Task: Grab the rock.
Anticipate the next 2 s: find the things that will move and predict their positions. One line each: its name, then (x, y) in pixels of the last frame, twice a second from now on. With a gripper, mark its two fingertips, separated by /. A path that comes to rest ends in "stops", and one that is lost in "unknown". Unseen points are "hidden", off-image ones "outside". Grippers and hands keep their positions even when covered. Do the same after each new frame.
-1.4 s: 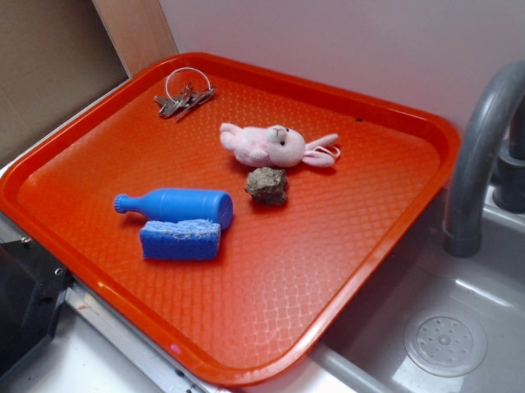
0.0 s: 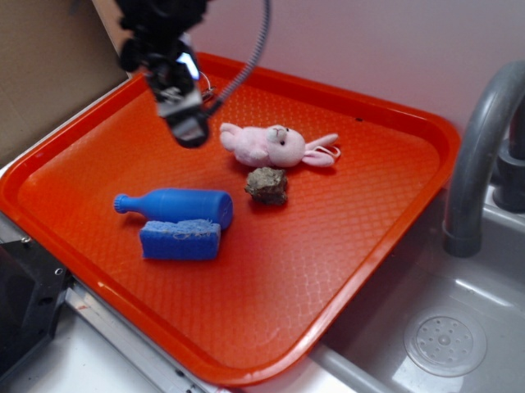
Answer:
black robot gripper: (195, 135)/(192, 84) (229, 174)/(231, 124) (262, 212)/(269, 164) (266, 203)/(271, 169) (267, 199)/(271, 168)

